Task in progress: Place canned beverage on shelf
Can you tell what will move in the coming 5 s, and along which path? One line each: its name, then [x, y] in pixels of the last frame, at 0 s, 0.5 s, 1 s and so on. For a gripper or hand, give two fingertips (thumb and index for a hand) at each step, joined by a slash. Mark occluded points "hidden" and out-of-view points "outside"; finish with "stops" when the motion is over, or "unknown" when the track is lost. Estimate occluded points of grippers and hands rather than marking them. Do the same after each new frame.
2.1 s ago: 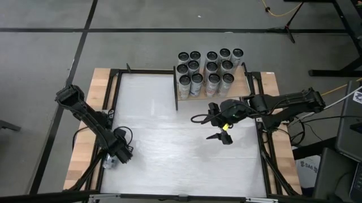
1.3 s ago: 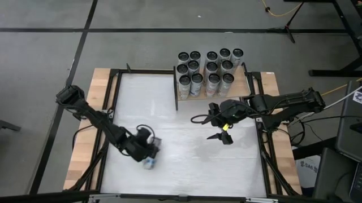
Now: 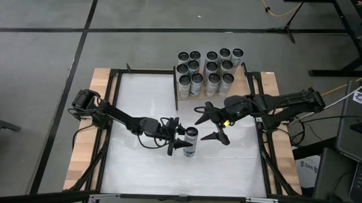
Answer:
silver beverage can with black lid: [190, 142] [190, 143] [190, 144] [189, 144] [190, 144] [193, 140] [199, 129] [203, 120] [202, 122] [201, 126] [201, 126]
robot's right gripper: [201, 139]/[196, 125] [195, 142]/[190, 128] [193, 145]/[187, 131] [190, 147]/[184, 134] [189, 146]/[185, 136] [190, 146]/[186, 136] [196, 134]/[194, 124] [198, 114]/[203, 106] [195, 120]/[202, 113] stops

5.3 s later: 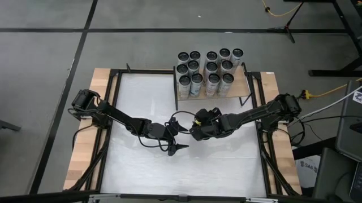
silver beverage can with black lid: [201, 126] [201, 127] [201, 127] [201, 127] [200, 127] [200, 127] [200, 127] [200, 127] [200, 127] [201, 126] [207, 120]
robot's right gripper: [194, 122]/[202, 115] [193, 124]/[203, 116] [193, 121]/[204, 113] [200, 125]/[205, 112] [206, 135]/[203, 120] [205, 131]/[203, 117] [204, 132]/[202, 118] [201, 133]/[199, 119] [201, 133]/[199, 119] [201, 132]/[199, 120] [202, 129]/[201, 120]

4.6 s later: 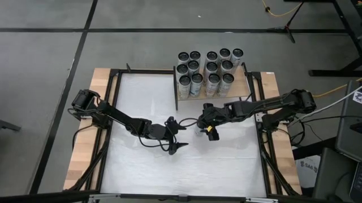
silver beverage can with black lid: [201, 126] [208, 119] [228, 116] [238, 102] [247, 89] [245, 80] [241, 73] stops
robot's right gripper: [201, 131]/[199, 120] [205, 128]/[203, 119] [226, 119]/[225, 108] [246, 104]/[246, 94] [246, 93]/[248, 83] [243, 81]/[245, 72] [240, 75]/[242, 66] [237, 74]/[239, 64] stops

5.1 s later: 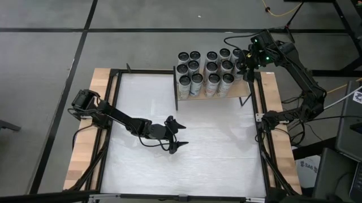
robot's left gripper: [186, 128]/[189, 142] [186, 128]/[189, 142] [186, 128]/[189, 142] [186, 128]/[189, 142] [186, 128]/[189, 142] [186, 128]/[189, 142] [186, 128]/[189, 142] [186, 122]/[188, 137] [168, 104]/[169, 122] [143, 93]/[145, 109] [141, 99]/[143, 114]
robot's right gripper: [238, 72]/[240, 63] [237, 73]/[239, 64] [236, 73]/[239, 64] [236, 73]/[239, 64] [236, 73]/[239, 64] [237, 73]/[240, 63] [237, 74]/[241, 61] [245, 73]/[251, 59] [255, 77]/[263, 63] [263, 86]/[270, 72] [261, 89]/[266, 75]

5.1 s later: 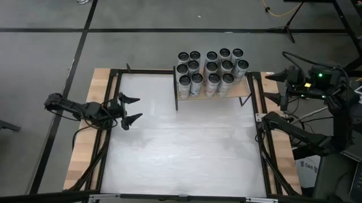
robot's right gripper: [260, 90]/[264, 76] [250, 85]/[251, 71] [242, 85]/[241, 71] [237, 91]/[237, 75] [254, 97]/[256, 82] [235, 108]/[235, 95] [233, 110]/[234, 97] [230, 112]/[231, 100] [229, 116]/[227, 104] [228, 118]/[227, 105] [228, 123]/[226, 109]

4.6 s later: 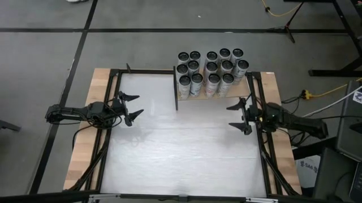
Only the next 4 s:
human hand: outside outside outside outside [336, 193]/[347, 193] [332, 190]/[345, 190] [330, 188]/[344, 190] [330, 190]/[343, 194] [331, 192]/[342, 197]

